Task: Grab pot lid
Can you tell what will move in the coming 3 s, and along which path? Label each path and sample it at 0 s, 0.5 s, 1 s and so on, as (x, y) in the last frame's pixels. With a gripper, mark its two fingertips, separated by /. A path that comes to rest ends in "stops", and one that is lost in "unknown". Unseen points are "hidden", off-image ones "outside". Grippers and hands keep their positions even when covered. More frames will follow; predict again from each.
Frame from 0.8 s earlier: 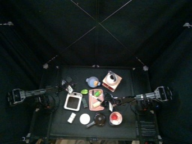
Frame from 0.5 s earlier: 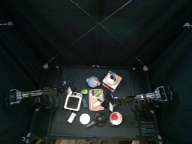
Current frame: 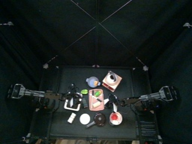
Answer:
robot's left gripper: (82, 97)/(83, 102) (90, 111)/(89, 118) (97, 115)/(95, 122) (100, 116)/(98, 123) stops

